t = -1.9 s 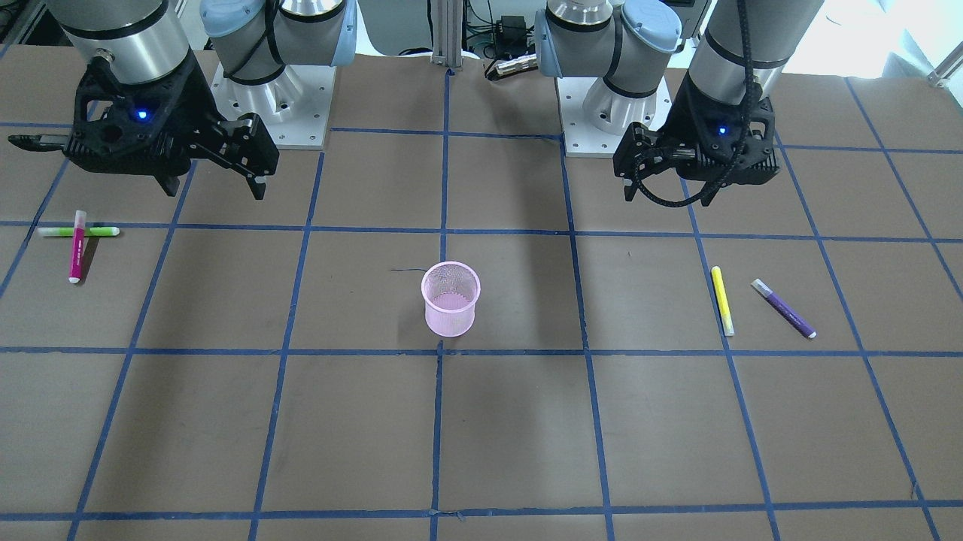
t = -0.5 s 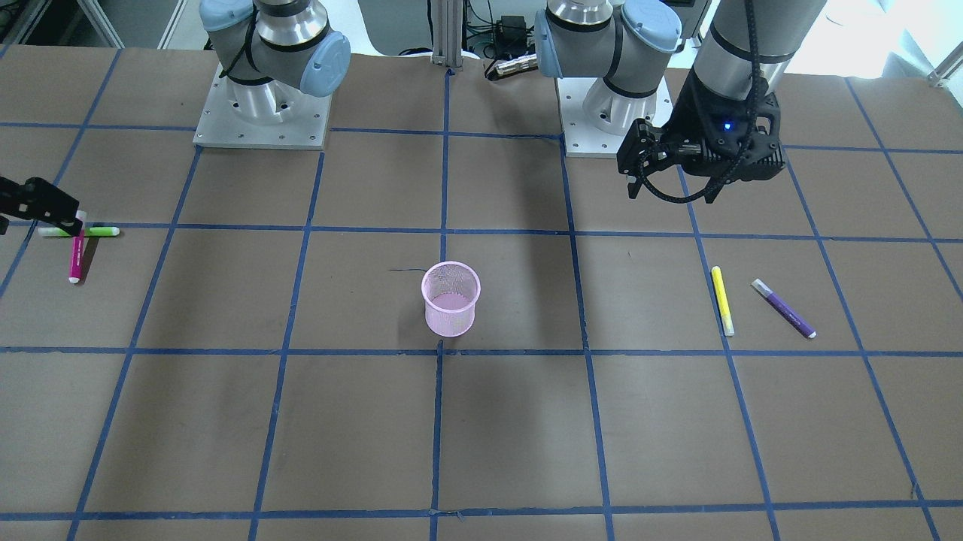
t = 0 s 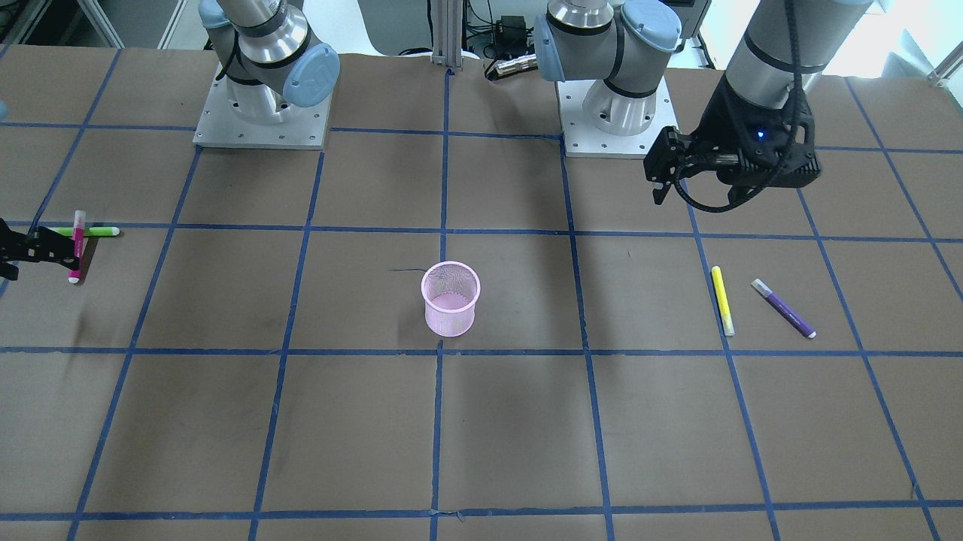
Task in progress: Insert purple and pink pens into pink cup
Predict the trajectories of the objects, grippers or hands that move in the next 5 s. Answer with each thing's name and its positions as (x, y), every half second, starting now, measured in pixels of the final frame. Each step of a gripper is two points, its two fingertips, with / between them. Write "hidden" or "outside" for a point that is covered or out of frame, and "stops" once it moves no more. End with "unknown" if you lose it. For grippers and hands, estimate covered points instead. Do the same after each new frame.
pink pen: (77, 246) (77, 246) (77, 246) (78, 246) (78, 246) (80, 246) (81, 244) (107, 263) (141, 289) (259, 281) (392, 266)
robot's left gripper: (722, 203)/(653, 200) (781, 217)/(715, 215) (816, 224)/(758, 229) (849, 248)/(797, 259) (864, 274)/(821, 292) (860, 301)/(822, 323) (843, 315)/(808, 337) (827, 321)/(796, 340) (815, 326)/(791, 340) (810, 329)/(794, 339) (809, 332)/(800, 337)
robot's right gripper: (73, 263)/(15, 272) (98, 274)/(48, 285) (99, 254)/(59, 264) (93, 257)/(70, 262) (93, 257)/(71, 262) (97, 256)/(76, 261) (91, 256)/(81, 258) (66, 267)/(55, 269) (121, 303)/(108, 309) (313, 288)/(301, 295) (438, 258)/(428, 265)

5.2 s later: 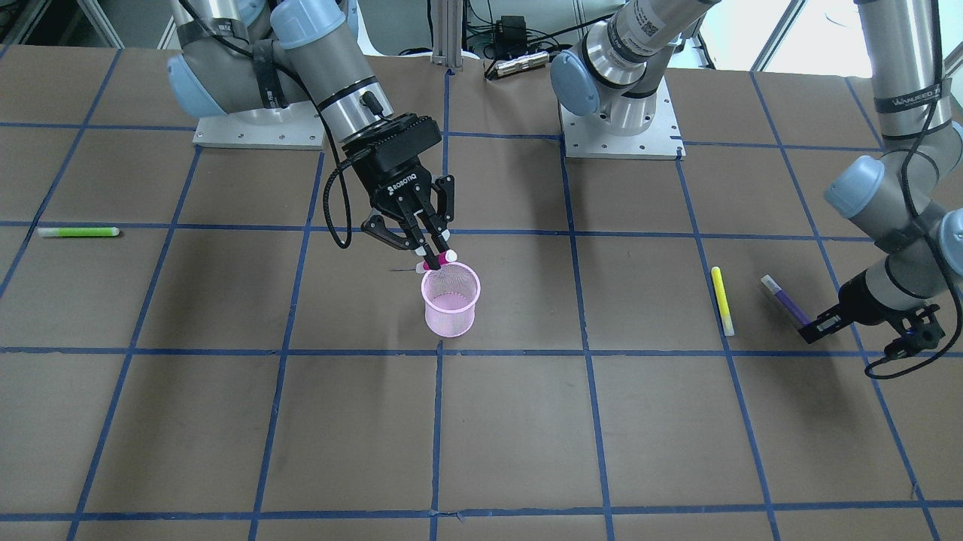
pink pen: (436, 261) (446, 273) (454, 284) (452, 294) (450, 304) stops
purple pen: (790, 307) (810, 317) (821, 326) (749, 319) (677, 313) (575, 296) (497, 284) (485, 285) (473, 285) (467, 286) (462, 286)
robot's left gripper: (812, 332)/(803, 337) (845, 335)/(835, 340) (851, 365)/(839, 371) (808, 370)/(794, 377) (728, 348)/(714, 356) (604, 323)/(591, 332) (530, 294)/(519, 304) (515, 289)/(507, 300) (509, 292)/(501, 303) (495, 288)/(486, 299) (489, 285)/(480, 295)
robot's right gripper: (449, 260)/(439, 267) (463, 271)/(453, 277) (469, 281)/(459, 287) (481, 273)/(452, 290) (429, 290)/(368, 316) (288, 260)/(214, 274) (248, 210)/(168, 216) (249, 207)/(169, 212) (251, 208)/(171, 213) (257, 211)/(178, 218) (256, 217)/(177, 223)

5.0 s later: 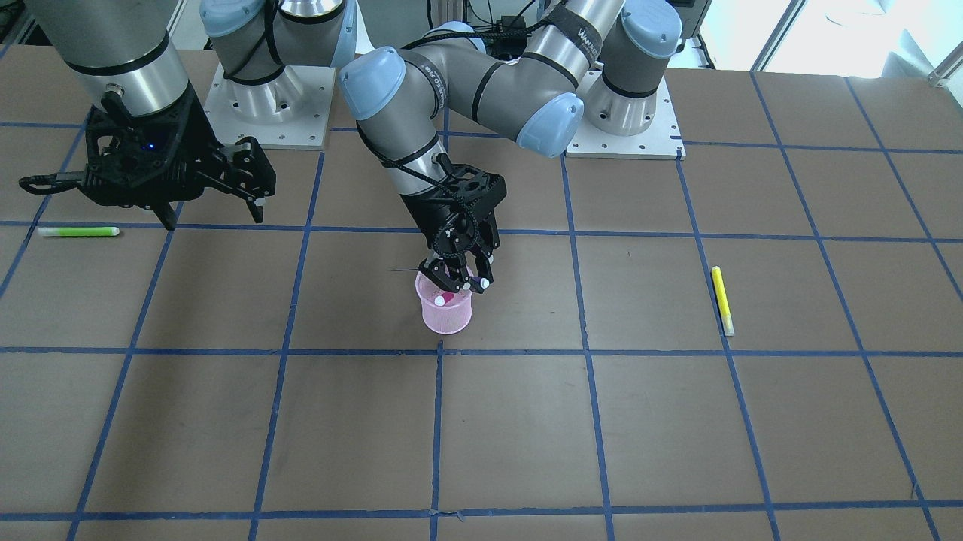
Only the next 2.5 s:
robot's left gripper: (489, 285)/(480, 295) (492, 287)/(483, 297) (493, 287)/(480, 303) (503, 265)/(463, 304) (552, 272)/(496, 301) (634, 274)/(565, 284)

